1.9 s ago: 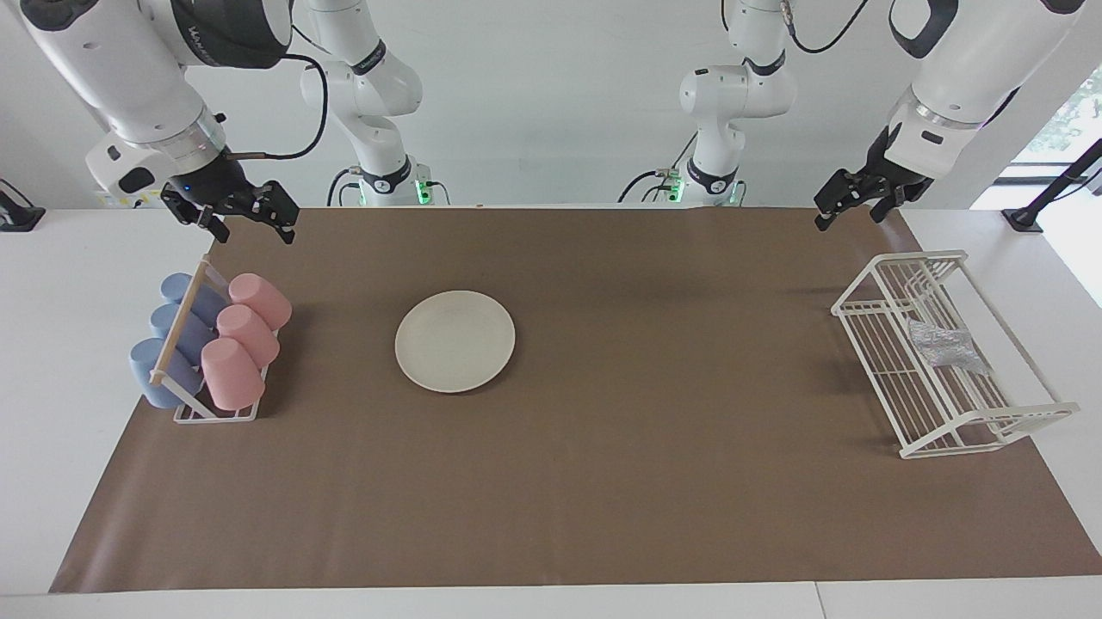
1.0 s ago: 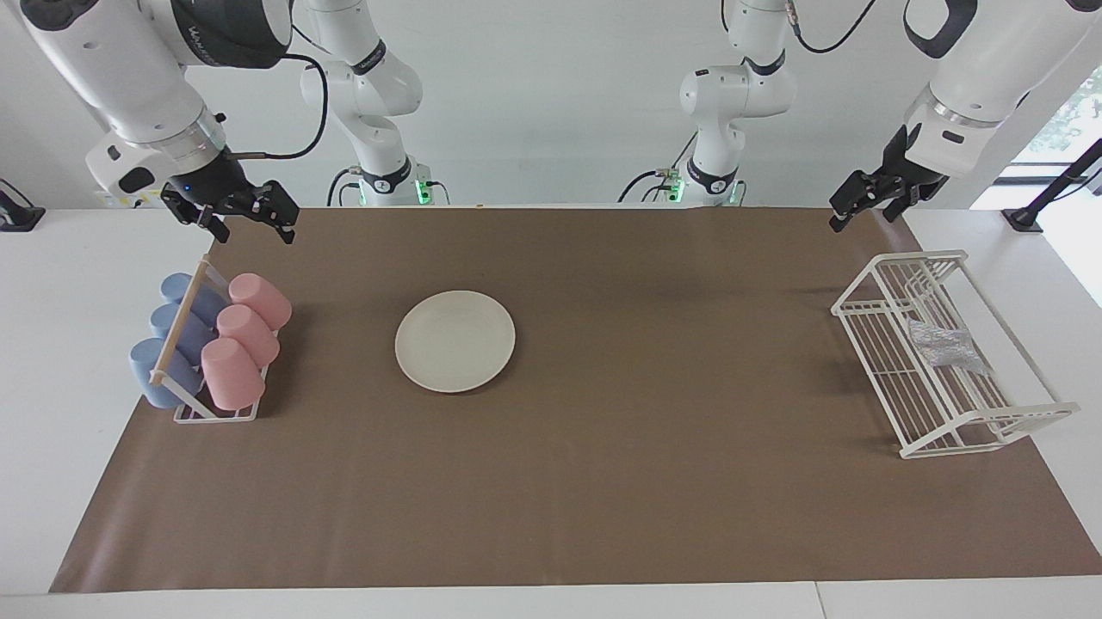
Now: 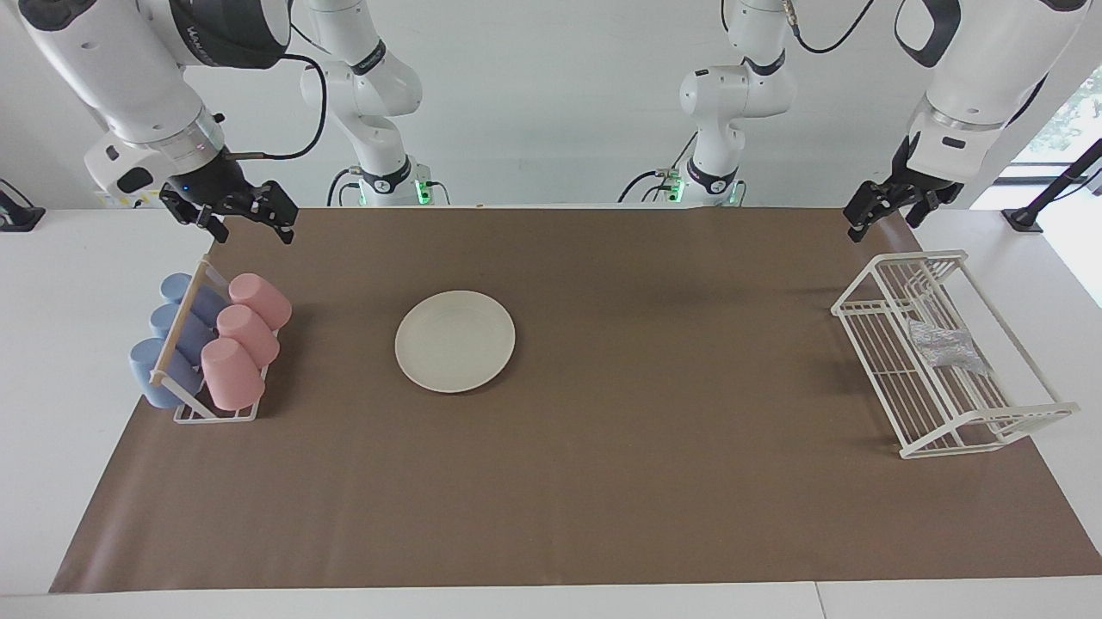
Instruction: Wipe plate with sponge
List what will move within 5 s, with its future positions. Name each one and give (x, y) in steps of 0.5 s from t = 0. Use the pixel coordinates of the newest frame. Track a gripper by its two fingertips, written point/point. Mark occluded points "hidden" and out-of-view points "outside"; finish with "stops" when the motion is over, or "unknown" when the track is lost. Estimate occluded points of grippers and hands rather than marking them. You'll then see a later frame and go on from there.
silver mesh sponge: (945, 346) (945, 346) (945, 346) (947, 346) (951, 348) (957, 353) (957, 354) (959, 331) (856, 299) (797, 273) (737, 237)
robot's left gripper: (858, 237)/(911, 223) (881, 287)/(943, 263) (894, 353)/(955, 330) (911, 365)/(972, 342) (914, 365)/(961, 345) (936, 358)/(941, 356) (936, 358)/(940, 356) (944, 335)/(947, 333) (856, 304)/(859, 303) (806, 277)/(808, 276) (762, 240)/(762, 240)
robot's right gripper: (226, 239)/(287, 240) (219, 234)/(272, 249) (293, 218)/(305, 262) (322, 215)/(310, 263) (331, 215)/(321, 262) (371, 208)/(370, 255) (429, 199)/(431, 242) (483, 211)/(471, 255) (530, 225)/(516, 269) (553, 219)/(539, 263) (571, 222)/(561, 266)

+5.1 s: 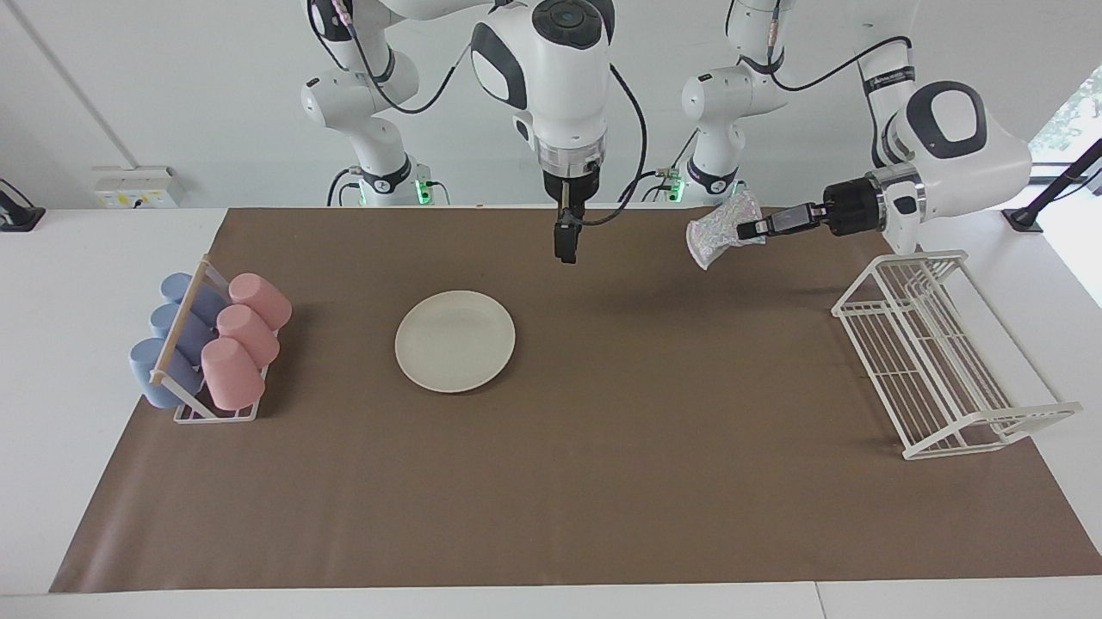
silver mesh sponge: (723, 229) (685, 225) (657, 213) (653, 212) (649, 212) (647, 212) (642, 212) (642, 212) (641, 213) (597, 251) (517, 301)
robot's left gripper: (745, 233)/(745, 233) (705, 228)/(703, 228) (677, 215)/(676, 217) (674, 213)/(673, 214) (669, 211)/(668, 213) (665, 211)/(664, 212) (664, 210)/(663, 211) (664, 210)/(663, 211) (662, 210)/(661, 212) (674, 203)/(660, 217) (678, 201)/(662, 219)
robot's right gripper: (577, 218)/(568, 262) (602, 204)/(599, 246) (617, 199)/(618, 240) (622, 204)/(623, 245) (622, 203)/(623, 244) (627, 198)/(630, 239) (635, 194)/(639, 233) (638, 205)/(640, 230) (636, 220)/(637, 226) (601, 254)/(601, 259) (499, 323)/(498, 329)

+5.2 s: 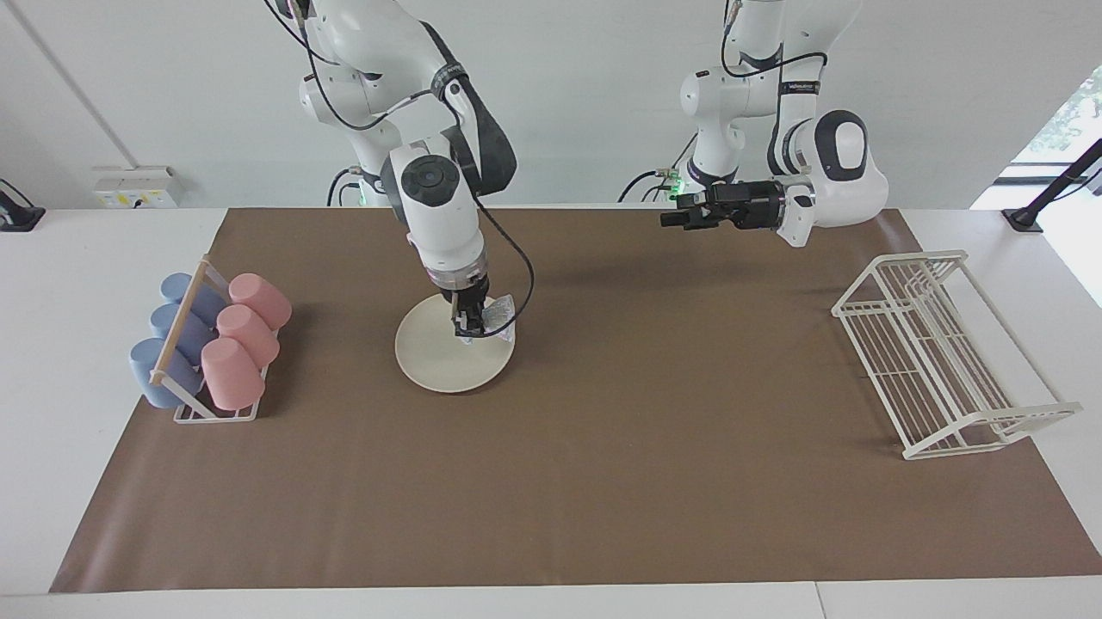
silver mesh sponge: (487, 320) (437, 323) (414, 339) (430, 344) (457, 346) (487, 349) (491, 348) (472, 347) (440, 349) (462, 343) (501, 330)
robot's left gripper: (680, 201)/(664, 219) (685, 218)/(682, 234) (712, 222)/(733, 232) (748, 221)/(790, 221) (775, 204)/(826, 197) (782, 204)/(834, 195) (797, 202)/(847, 192) (804, 190)/(854, 180) (810, 191)/(858, 179) stops
robot's right gripper: (479, 328)/(478, 333) (430, 331)/(428, 336) (411, 346)/(409, 351) (426, 349)/(425, 354) (455, 354)/(453, 359) (482, 356)/(481, 361) (487, 354)/(486, 359) (471, 354)/(470, 359) (427, 359)/(426, 364) (459, 351)/(458, 356) (497, 340)/(496, 344)

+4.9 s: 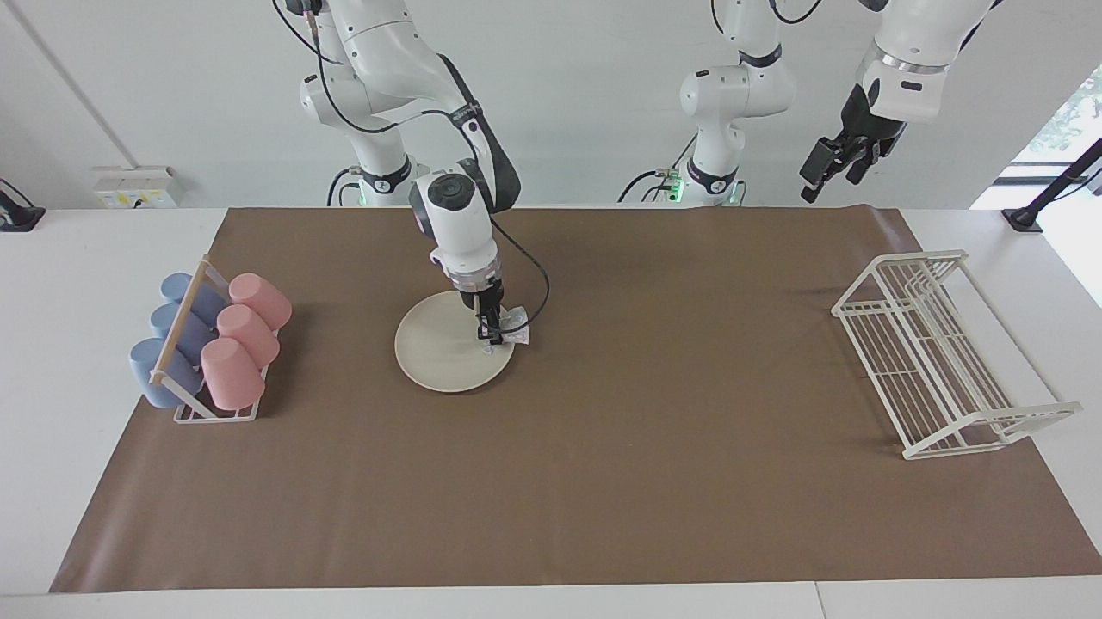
silver mesh sponge: (504, 328) (480, 340) (437, 352) (481, 338) (502, 327) (518, 305) (549, 281) (582, 260) stops
robot's left gripper: (811, 197)/(852, 180) (824, 198)/(862, 182) (820, 201)/(857, 184) (817, 202)/(855, 185) (818, 202)/(856, 186) (819, 202)/(856, 185) (782, 194)/(815, 189) (738, 207)/(759, 221) (675, 230)/(688, 256) (611, 231)/(619, 261) (606, 227)/(613, 254)
robot's right gripper: (497, 339)/(496, 344) (471, 351)/(471, 355) (431, 362)/(430, 367) (470, 349)/(469, 354) (497, 336)/(496, 341) (506, 317)/(505, 322) (565, 275)/(564, 280) (573, 266)/(572, 272) stops

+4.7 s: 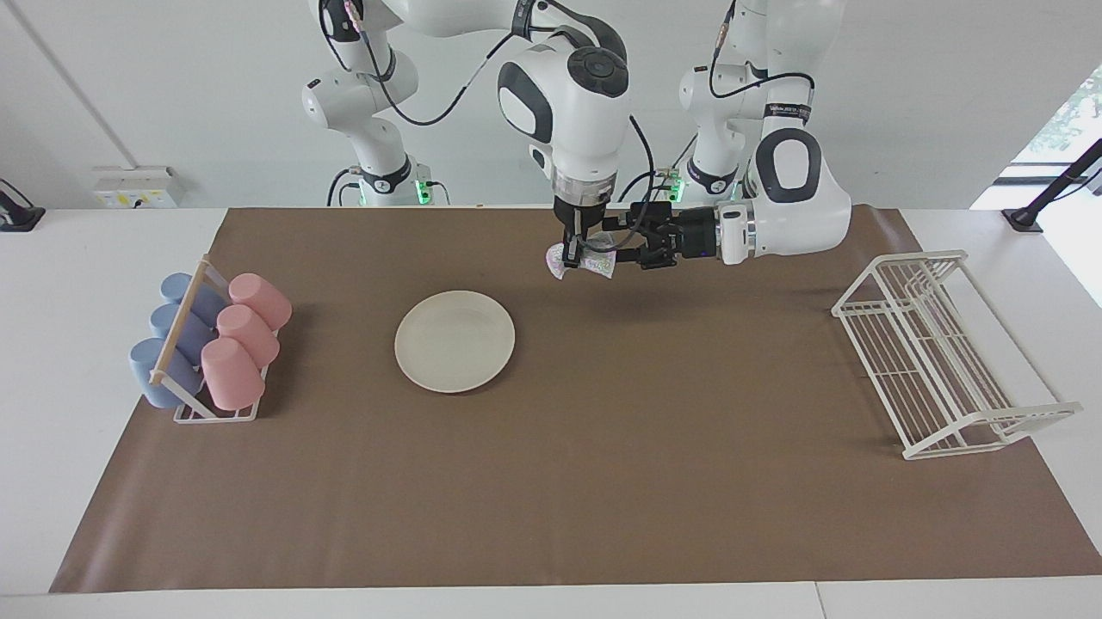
silver mesh sponge: (582, 256) (582, 256) (582, 256) (582, 256) (585, 259) (616, 273) (684, 280) (767, 279) (864, 267) (933, 274) (950, 306)
robot's left gripper: (606, 224)/(614, 255) (602, 232)/(607, 250) (598, 237)/(601, 247) (597, 242)/(597, 244) (597, 241)/(597, 243) (631, 255)/(632, 256) (687, 266)/(689, 266) (766, 255)/(768, 255) (857, 237)/(860, 236) (914, 257)/(918, 255) (931, 290)/(934, 288)
robot's right gripper: (572, 262)/(572, 267) (572, 262)/(571, 267) (572, 262)/(571, 268) (572, 263)/(570, 268) (559, 261)/(551, 290) (473, 280)/(459, 327) (321, 290)/(320, 340) (272, 274)/(309, 308) (252, 233)/(304, 257) (258, 228)/(311, 251) (240, 203)/(300, 215)

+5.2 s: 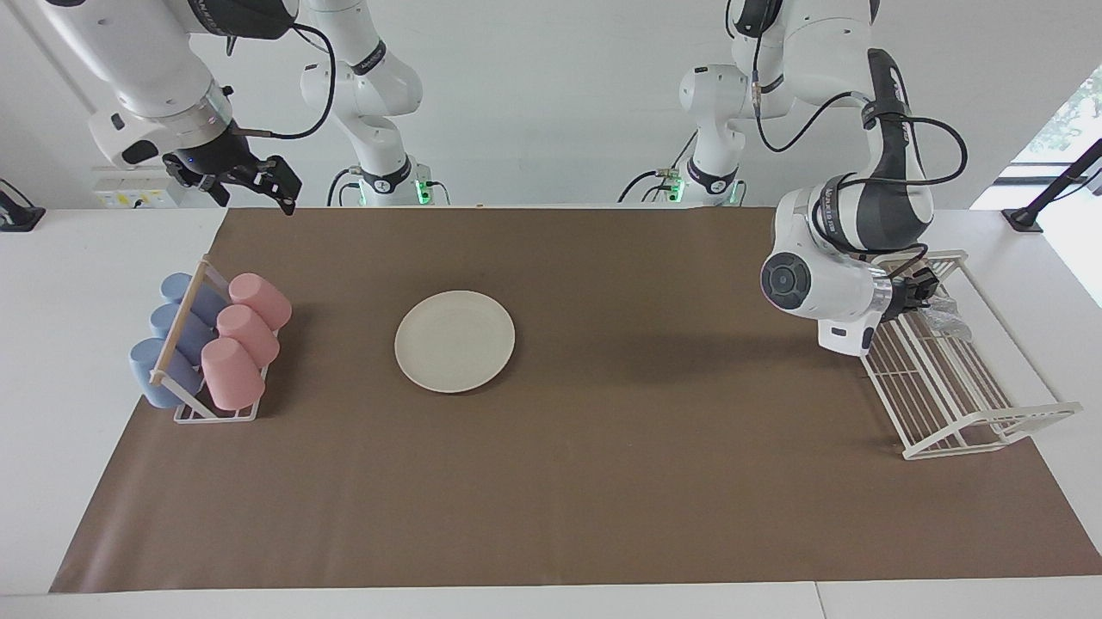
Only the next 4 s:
silver mesh sponge: (942, 318) (941, 329) stops
robot's left gripper: (921, 304)/(924, 302) (920, 320)/(923, 318) (906, 333)/(932, 316) (886, 344)/(935, 312) (884, 333)/(933, 299) (876, 275)/(922, 255) (828, 245)/(876, 231) (821, 222)/(872, 217) (829, 222)/(882, 216)
robot's right gripper: (228, 202)/(289, 210) (228, 218)/(291, 224) (215, 219)/(278, 222) (203, 220)/(267, 223) (207, 220)/(270, 223) stops

